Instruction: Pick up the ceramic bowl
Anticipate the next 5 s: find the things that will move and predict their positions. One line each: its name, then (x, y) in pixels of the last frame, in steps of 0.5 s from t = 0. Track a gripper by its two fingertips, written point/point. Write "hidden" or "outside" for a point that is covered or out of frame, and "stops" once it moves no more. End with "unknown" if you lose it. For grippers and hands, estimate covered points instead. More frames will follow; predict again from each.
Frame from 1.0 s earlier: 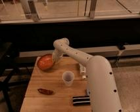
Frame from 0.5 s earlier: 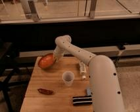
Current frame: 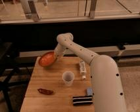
orange ceramic bowl: (48, 59) (49, 58) (49, 57) (50, 56) (50, 56) (50, 55) (50, 55) (50, 55) (50, 54) stops
robot's right gripper: (56, 59)/(55, 59) (58, 58)/(57, 57) (58, 57)/(57, 56) (58, 56)/(58, 55) (59, 55)/(58, 55) (59, 55)/(58, 54) (59, 54)/(58, 54) (59, 54)/(58, 54) (59, 54)/(58, 53) stops

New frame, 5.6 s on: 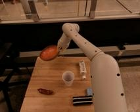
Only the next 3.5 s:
orange ceramic bowl: (49, 53) (49, 53) (49, 52) (48, 52) (48, 52) (47, 52) stops

